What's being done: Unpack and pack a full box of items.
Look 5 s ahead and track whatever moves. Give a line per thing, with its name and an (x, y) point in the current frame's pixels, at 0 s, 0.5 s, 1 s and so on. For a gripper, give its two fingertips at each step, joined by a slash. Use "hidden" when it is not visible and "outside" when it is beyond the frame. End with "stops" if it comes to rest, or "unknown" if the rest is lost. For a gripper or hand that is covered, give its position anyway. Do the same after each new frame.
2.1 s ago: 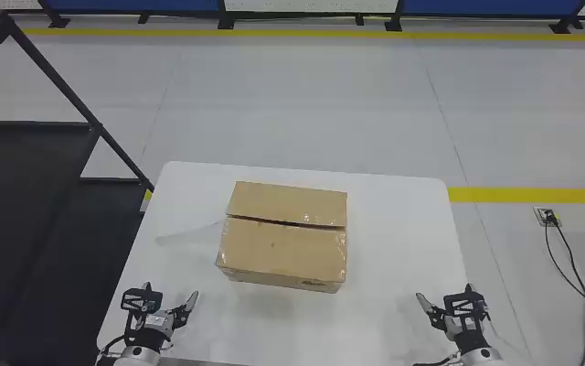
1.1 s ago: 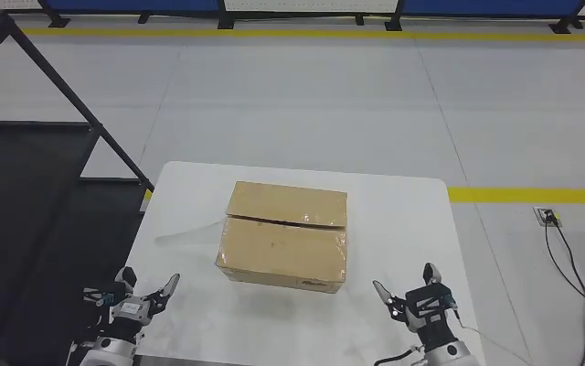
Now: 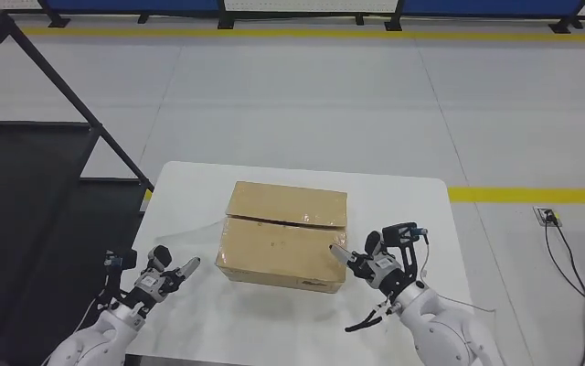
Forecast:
robot's left gripper: (161, 249)/(199, 260) (175, 239)/(208, 243) (178, 240)/(205, 241) (182, 235)/(207, 236) (192, 247)/(220, 260) (200, 254)/(231, 272) (214, 256)/(245, 278) (215, 257)/(246, 279) (215, 257)/(246, 279) (215, 257)/(246, 279) (221, 261)/(251, 287)
robot's right gripper: (327, 249)/(369, 236) (330, 234)/(358, 232) (337, 227)/(346, 231) (354, 251)/(343, 246) (337, 307)/(332, 283) (339, 270)/(331, 264) (332, 238)/(329, 249) (334, 219)/(335, 241) (340, 203)/(338, 232) (348, 179)/(337, 211) (352, 172)/(337, 204)

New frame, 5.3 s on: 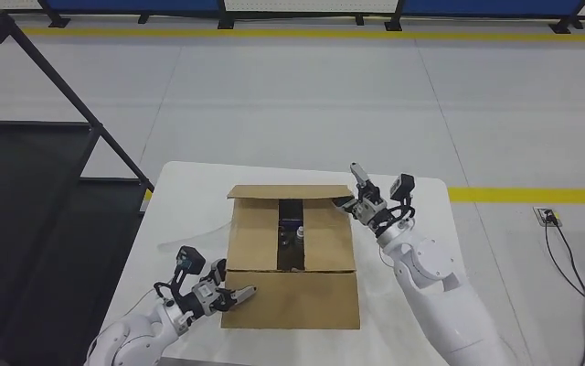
robot's left gripper: (225, 262)/(255, 289) (221, 263)/(251, 288) (221, 264)/(251, 289) (218, 265)/(250, 289) (217, 265)/(249, 289) (217, 265)/(249, 289) (217, 265)/(249, 289) (217, 260)/(250, 281) (187, 258)/(219, 272) (186, 252)/(218, 263) (183, 254)/(210, 264)
robot's right gripper: (355, 162)/(337, 196) (341, 132)/(337, 166) (327, 134)/(335, 168) (333, 132)/(339, 167) (329, 134)/(336, 169) (334, 130)/(339, 166) (334, 130)/(339, 166) (326, 135)/(331, 165) (294, 168)/(305, 183) (273, 182)/(289, 196) (255, 195)/(278, 213)

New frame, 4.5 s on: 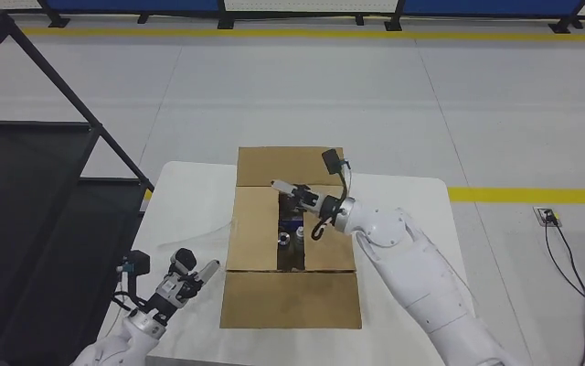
robot's left gripper: (186, 252)/(218, 263) (183, 254)/(210, 264) (206, 258)/(239, 274) (214, 255)/(249, 265) (200, 252)/(229, 254) (183, 257)/(208, 256) (180, 259)/(204, 256) (169, 265)/(193, 251) (164, 271)/(190, 254) (158, 261)/(184, 247) (173, 254)/(206, 258)
robot's right gripper: (273, 182)/(289, 196) (255, 195)/(278, 213) (250, 179)/(262, 201) (230, 180)/(241, 199) (229, 187)/(237, 203) (256, 159)/(256, 178) (261, 157)/(259, 174) (283, 153)/(274, 169) (291, 156)/(280, 172) (300, 161)/(289, 175) (340, 174)/(319, 183)

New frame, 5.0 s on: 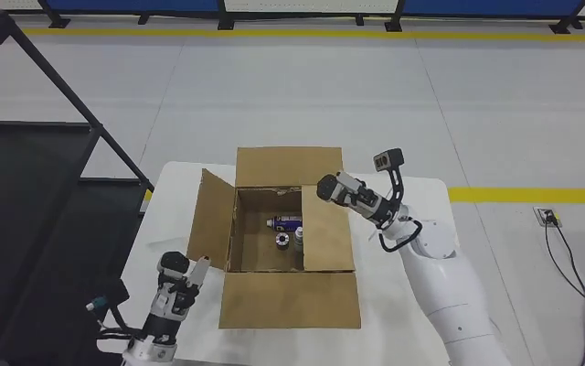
robot's left gripper: (173, 254)/(206, 258) (238, 252)/(280, 267) (258, 274)/(301, 295) (228, 261)/(262, 283) (142, 260)/(165, 261) (172, 271)/(201, 273) (190, 267)/(223, 267) (171, 260)/(198, 248) (156, 270)/(183, 251) (155, 274)/(182, 251) (137, 257)/(170, 240)
robot's right gripper: (340, 174)/(319, 183) (381, 200)/(353, 201) (379, 196)/(352, 199) (361, 196)/(338, 201) (277, 196)/(287, 211) (243, 193)/(261, 209) (210, 184)/(230, 200) (200, 197)/(219, 206) (246, 172)/(250, 181) (262, 171)/(263, 180) (274, 172)/(272, 180)

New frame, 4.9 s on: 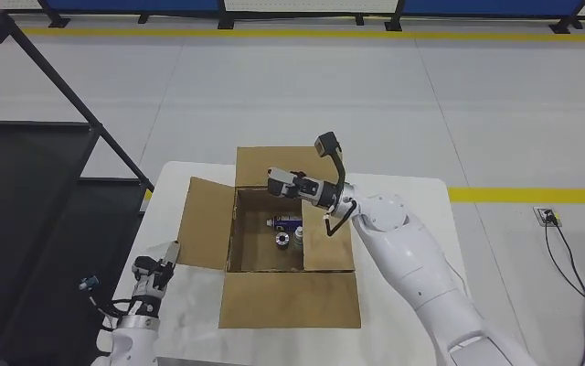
robot's left gripper: (144, 261)/(176, 243) (163, 245)/(197, 248) (270, 245)/(307, 240) (297, 249)/(332, 242) (320, 248)/(357, 248) (340, 241)/(379, 241) (363, 246)/(406, 246) (370, 248)/(417, 246) (371, 240)/(415, 237) (296, 227)/(326, 228) (256, 242)/(278, 245)
robot's right gripper: (271, 172)/(270, 180) (300, 168)/(293, 173) (385, 192)/(363, 192) (410, 203)/(383, 202) (418, 205)/(389, 203) (431, 219)/(402, 220) (494, 247)/(450, 237) (492, 245)/(449, 236) (472, 232)/(433, 228) (442, 218)/(411, 212) (391, 217)/(382, 229)

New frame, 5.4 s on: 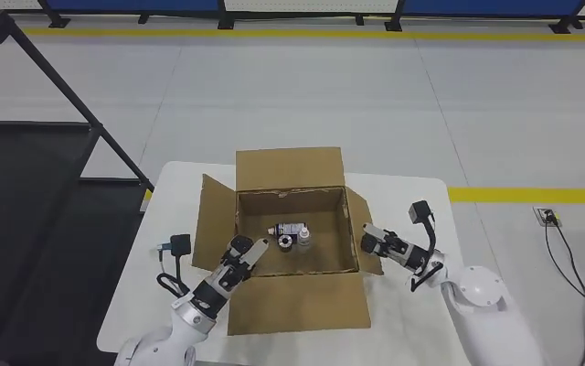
small white bottle: (304, 239) (302, 239) (300, 240) (300, 240) (300, 238) (303, 230) (306, 222) (344, 207) (409, 221) (432, 237) (431, 242)
robot's left gripper: (246, 241)/(264, 242) (231, 239)/(244, 237) (211, 234)/(217, 232) (175, 235)/(170, 229) (169, 236)/(161, 228) stops
robot's right gripper: (365, 225)/(364, 238) (347, 226)/(350, 237) (337, 211)/(342, 215) (322, 202)/(331, 206) (279, 243)/(319, 222) (281, 249)/(317, 228) (288, 235)/(297, 231) (334, 206)/(344, 203) (425, 212)/(436, 215) (426, 236)/(436, 239) (418, 221)/(464, 239)

